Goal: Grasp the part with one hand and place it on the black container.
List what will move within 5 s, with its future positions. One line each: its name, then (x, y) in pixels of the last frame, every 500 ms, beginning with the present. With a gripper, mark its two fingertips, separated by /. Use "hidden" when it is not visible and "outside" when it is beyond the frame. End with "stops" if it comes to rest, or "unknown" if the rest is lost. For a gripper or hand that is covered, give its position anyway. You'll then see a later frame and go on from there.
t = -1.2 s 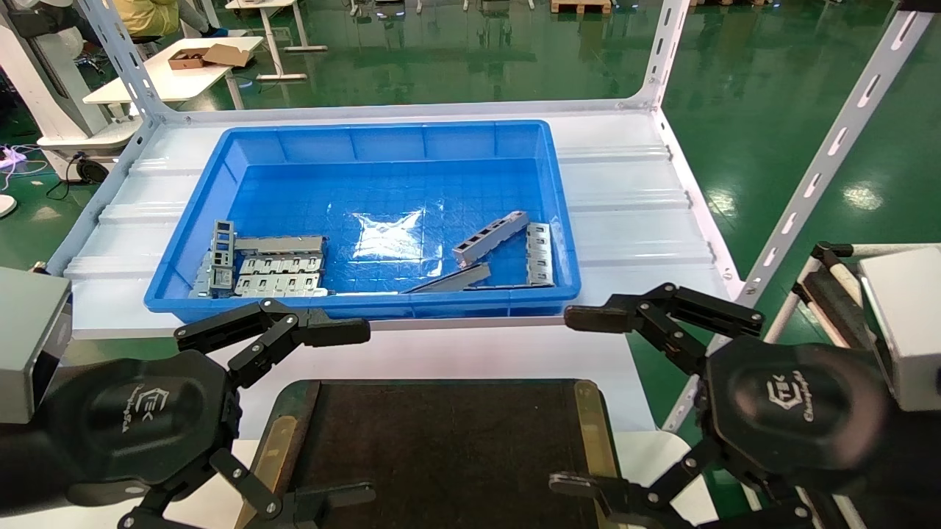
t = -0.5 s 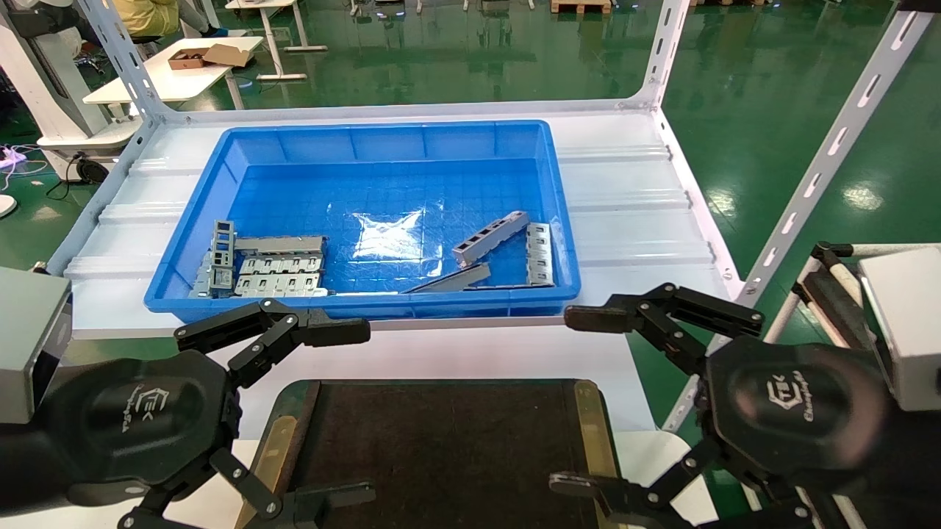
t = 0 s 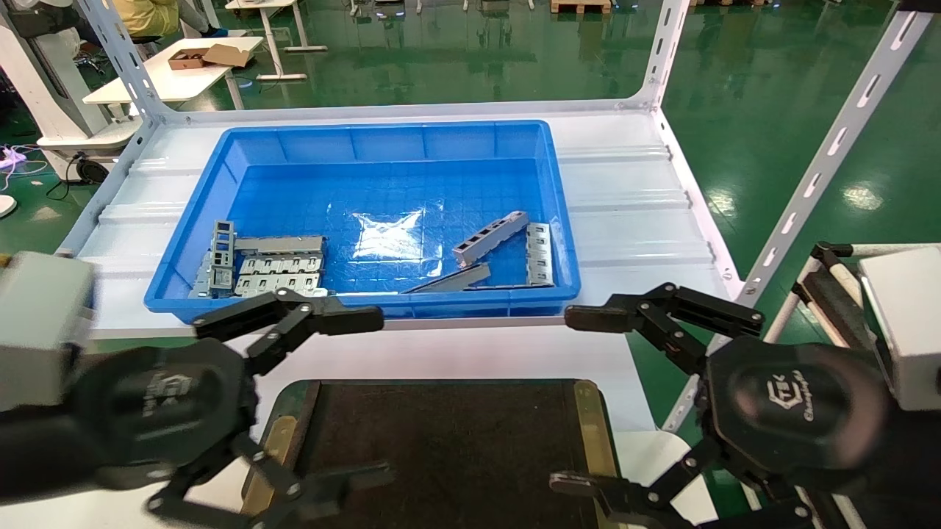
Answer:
perforated metal bracket: (490, 238) (490, 238) (490, 238) (490, 238) (490, 238) (490, 238) (489, 238) (487, 238) (482, 220) (477, 203) (474, 240)
robot's left gripper: (375, 454)/(368, 333) (438, 342)/(413, 267) (473, 258)/(438, 214) (496, 240)/(457, 207) (500, 241)/(461, 209) (495, 249)/(457, 223) (493, 249)/(466, 232) (489, 235)/(477, 228) (493, 185)/(484, 179) (479, 186)/(472, 178) (444, 238)/(438, 228)
robot's right gripper: (565, 483)/(565, 316) (565, 483)/(565, 316) (565, 483)/(565, 316) (565, 483)/(565, 316) (565, 483)/(565, 316) (559, 474)/(560, 321) (542, 441)/(544, 342) (533, 405)/(534, 371) (532, 392)/(532, 383) stops

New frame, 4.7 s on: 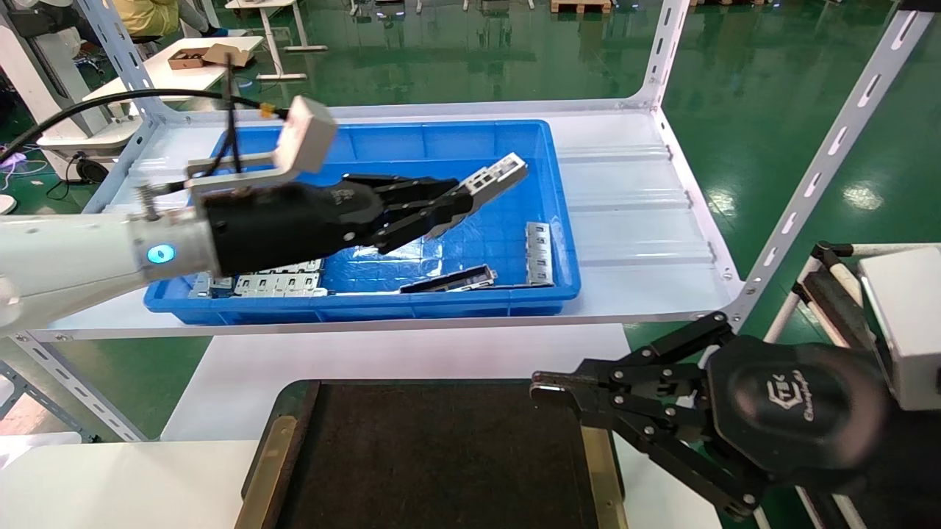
perforated metal bracket: (475, 195) (474, 269) (491, 412) (488, 483) (462, 452) (471, 440) (479, 445) (478, 449) stops
robot's left gripper: (461, 202)/(454, 194) (444, 275)/(439, 264) (464, 422)/(458, 408) (476, 494)/(467, 484) (462, 450)/(452, 448) (472, 442)/(462, 442) (478, 448)/(468, 449) (477, 457)/(468, 458) (485, 454)/(470, 455) (492, 456)/(461, 450) (470, 466)/(428, 441)
robot's right gripper: (532, 392)/(532, 383) (532, 392)/(532, 383) (532, 392)/(532, 383) (532, 392)/(532, 383) (532, 392)/(532, 383) (532, 392)/(532, 383) (532, 392)/(532, 383) (532, 392)/(532, 383) (533, 401)/(534, 374) (540, 436)/(542, 346) (557, 471)/(558, 323)

